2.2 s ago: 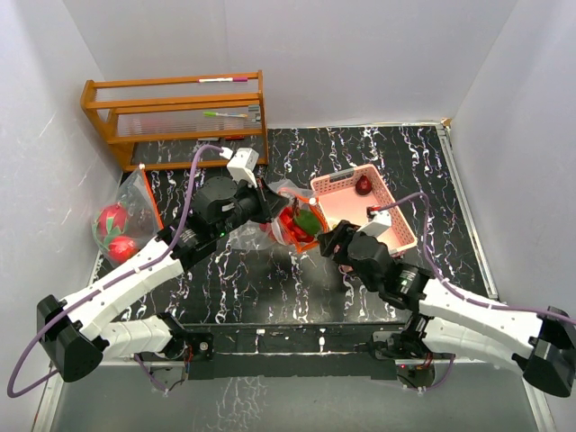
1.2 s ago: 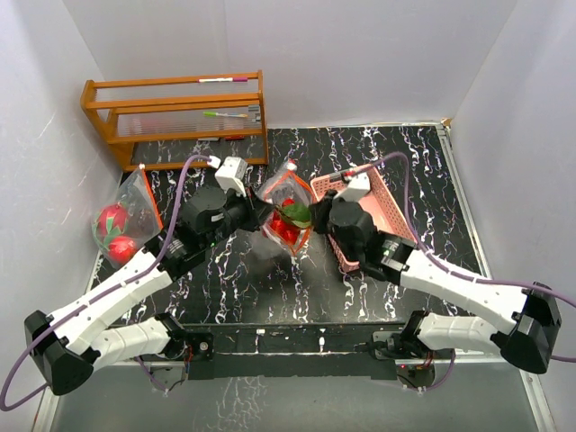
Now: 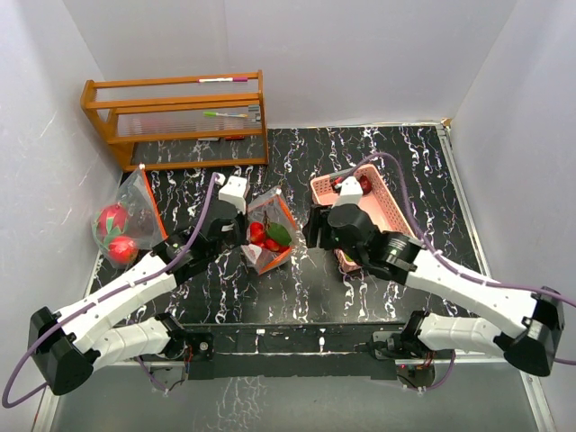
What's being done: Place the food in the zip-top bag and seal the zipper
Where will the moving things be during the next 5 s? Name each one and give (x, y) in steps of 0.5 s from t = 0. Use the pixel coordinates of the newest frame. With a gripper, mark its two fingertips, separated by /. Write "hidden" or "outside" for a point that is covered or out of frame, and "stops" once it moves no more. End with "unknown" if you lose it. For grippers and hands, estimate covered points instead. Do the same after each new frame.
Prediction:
green grape bunch: (349, 245) (349, 243) (349, 243) (346, 244) (345, 239) (343, 225) (325, 220) (301, 226) (287, 226) (288, 234) (289, 235)
robot's left gripper: (246, 221)/(248, 221) (248, 216)/(250, 217) (249, 216)/(251, 216) (249, 215)/(251, 216) (250, 215)/(251, 216) (254, 215)/(256, 216) (268, 209)/(270, 210) stops
robot's right gripper: (305, 228)/(325, 226) (333, 225)/(367, 230) (342, 227)/(373, 231) (334, 240)/(363, 241) (345, 242)/(350, 242) (346, 220)/(350, 219) (327, 213)/(330, 211) (283, 240)/(285, 238) (286, 222)/(290, 222) (268, 225)/(296, 221) (309, 215)/(339, 216)

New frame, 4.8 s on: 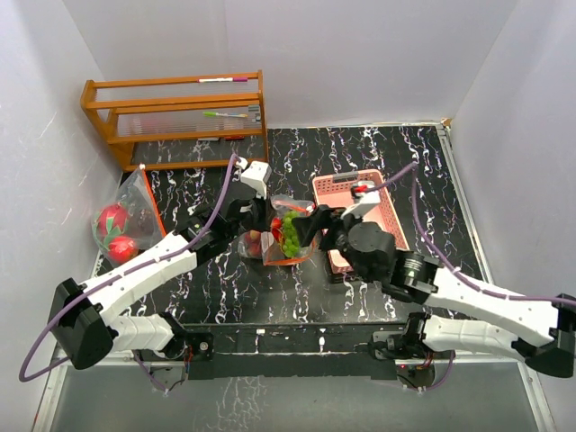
dark red fruit: hidden hidden hidden hidden hidden hidden (348, 188) (314, 217) (294, 233) (295, 242) (295, 248)
robot's right gripper: (294, 218)/(321, 216) (345, 194)/(376, 202) (345, 188)/(374, 192) (355, 182)/(381, 184) (356, 192)/(377, 192) (355, 191)/(370, 191) (344, 186)/(360, 182) (295, 235)/(305, 224) (282, 224)/(299, 215) (291, 212)/(318, 200) (344, 232)/(376, 236)

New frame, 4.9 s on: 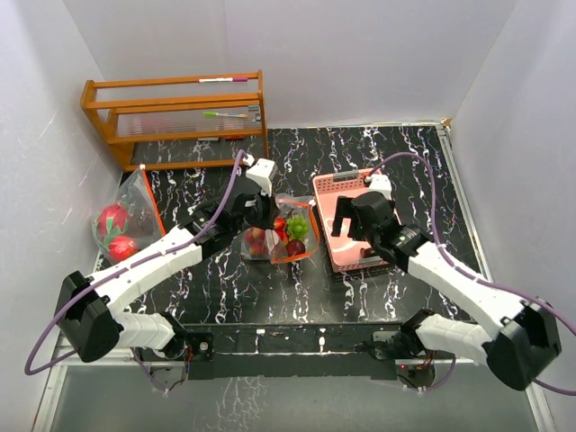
clear zip-top bag with orange zipper: (281, 229) (280, 231) (280, 232) (280, 232) (280, 233) (280, 233) (281, 232) (281, 232) (284, 227) (283, 223) (268, 236)
green grape bunch: (296, 229) (296, 232) (296, 233) (296, 234) (297, 235) (298, 236) (301, 232) (301, 231) (301, 227) (297, 219) (282, 225)
dark red fruit: (295, 247) (293, 251) (292, 253) (292, 254) (293, 254) (295, 254) (299, 250) (296, 252) (295, 249) (292, 243) (284, 252)
dark purple plum: (372, 254) hidden hidden (364, 260) (334, 246) (302, 237) (290, 235) (289, 235) (288, 233) (284, 227) (274, 236)
red berry bunch with green leaf: (259, 240) (258, 240) (258, 241) (258, 241) (259, 241) (260, 241) (260, 242) (260, 240) (266, 237) (273, 241) (256, 258)
robot's left gripper: (277, 211)/(279, 211) (277, 213)/(279, 213) (278, 213)/(279, 214) (277, 213)/(279, 214) (279, 213)/(280, 214) (287, 213)/(288, 214) (284, 213)/(286, 213) (281, 212)/(283, 212) (279, 206)/(280, 206) (268, 202)/(270, 203) (274, 228)/(276, 228)
robot's right gripper: (334, 222)/(366, 225) (350, 247)/(382, 251) (354, 259)/(383, 263) (358, 256)/(373, 258) (337, 217)/(351, 218) (290, 236)/(302, 232) (282, 222)/(310, 218) (298, 224)/(326, 222) (307, 247)/(322, 248) (298, 213)/(300, 212) (285, 220)/(286, 219)

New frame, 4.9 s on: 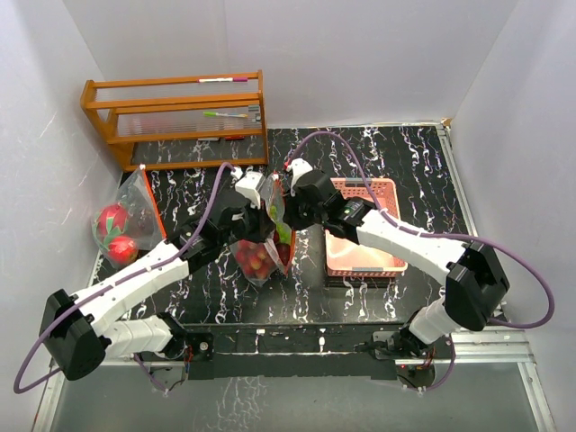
clear zip-top bag with orange zipper: (266, 236) (277, 235) (285, 235) (292, 238) (295, 239) (295, 238) (295, 238) (296, 233) (298, 229) stops
green grape bunch: (281, 225) (288, 225) (294, 225) (300, 224) (303, 223) (303, 223) (303, 222) (303, 219) (303, 215) stops
dark red fruit: (283, 252) (292, 251) (300, 251) (307, 253) (311, 255) (311, 255) (311, 255) (313, 249) (315, 243) stops
dark purple plum: (274, 237) (280, 234) (285, 233) hidden hidden hidden hidden hidden hidden hidden hidden
red berry bunch with green leaf: (255, 258) (265, 259) (272, 259) (281, 252) (285, 249) (285, 249) (285, 249) (286, 245) (288, 240) stops
robot's left gripper: (274, 225)/(276, 226) (261, 221)/(284, 232) (246, 204)/(275, 224) (249, 207)/(277, 226) (250, 207)/(278, 227) (250, 207)/(278, 227) (250, 207)/(278, 227) (250, 207)/(277, 227) (238, 193)/(266, 215) (239, 191)/(265, 213) (245, 194)/(271, 217)
robot's right gripper: (283, 219)/(285, 218) (299, 221)/(300, 220) (311, 220)/(313, 219) (312, 220)/(337, 206) (323, 208)/(350, 213) (327, 198)/(348, 206) (325, 198)/(342, 207) (325, 205)/(327, 206) (312, 175)/(313, 173) (316, 188)/(334, 186) (310, 193)/(334, 197)

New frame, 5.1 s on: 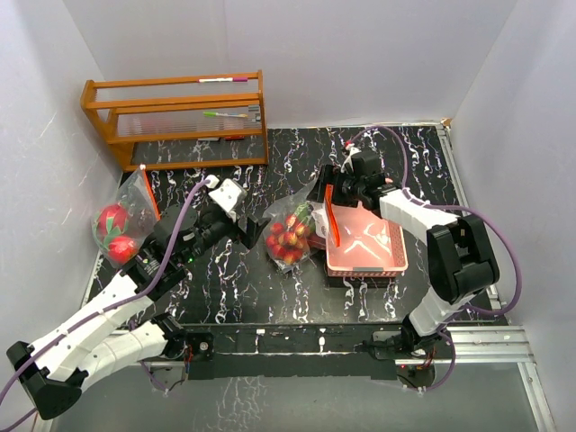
clear zip-top bag with orange zipper: (298, 227) (305, 232) (313, 237) (317, 244) (317, 252) (317, 255) (319, 256) (319, 256) (320, 253) (316, 251) (296, 253)
green grape bunch: (302, 213) (304, 216) (307, 219) (307, 225) (306, 236) (307, 238) (307, 239) (307, 239) (307, 239) (303, 240) (284, 243)
dark purple plum: hidden hidden hidden (301, 237) (302, 249) (303, 251) (305, 253) (305, 253) (306, 254) (302, 254) (287, 256)
red berry bunch with green leaf: (288, 239) (299, 246) (309, 254) (316, 264) (316, 276) (319, 277) (320, 279) (320, 277) (321, 274) (316, 269) (296, 271)
robot's left gripper: (246, 194)/(271, 217) (245, 196)/(270, 219) (244, 197)/(270, 222) (253, 196)/(273, 220) (281, 198)/(295, 225) (292, 197)/(299, 216) (301, 202)/(304, 218) (307, 206)/(308, 219) (311, 213)/(310, 219) (311, 217)/(310, 219) (285, 216)/(286, 218)
robot's right gripper: (309, 197)/(331, 201) (317, 207)/(319, 207) (316, 210)/(317, 209) (320, 231)/(320, 229) (321, 240)/(321, 238) (323, 242)/(323, 240) (325, 242)/(325, 241) (325, 243)/(326, 241) (326, 244)/(326, 242) (326, 243)/(326, 241) (327, 230)/(347, 208)

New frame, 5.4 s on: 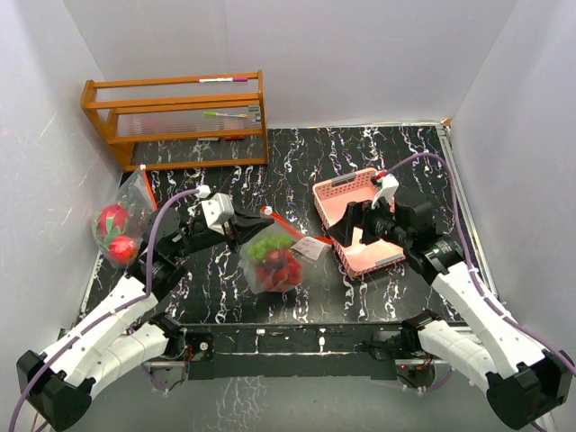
clear zip-top bag with orange zipper: (279, 255) (275, 250) (271, 256) (269, 257) (268, 257) (266, 258) (267, 259) (274, 254) (279, 250) stops
green grape bunch: (268, 247) (262, 240) (258, 246) (257, 247) (255, 247) (254, 249) (255, 251) (259, 247) (264, 244) (266, 246) (268, 248)
dark purple plum: (275, 258) (266, 254) (262, 261) (260, 263) (259, 264) (257, 265) (261, 267) (263, 261) (266, 256) (269, 258) (273, 260)
red berry bunch with green leaf: (279, 272) (269, 265) (267, 273) (268, 275) (266, 275) (265, 276) (269, 277) (278, 271) (283, 267) (281, 270) (278, 274)
robot's left gripper: (273, 218)/(274, 220) (272, 221)/(272, 223) (265, 219)/(266, 221) (260, 222)/(260, 224) (259, 223)/(260, 225) (258, 224)/(258, 227) (256, 225)/(257, 228) (253, 225)/(254, 227) (252, 223)/(253, 225) (265, 230)/(266, 232) (272, 223)/(273, 224)
robot's right gripper: (328, 229)/(353, 222) (327, 249)/(339, 232) (327, 256)/(333, 243) (325, 271)/(329, 251) (322, 271)/(324, 250) (321, 262)/(321, 250) (322, 255)/(322, 253) (348, 210)/(350, 209) (336, 246)/(344, 237) (329, 237)/(341, 221) (310, 219)/(319, 202)

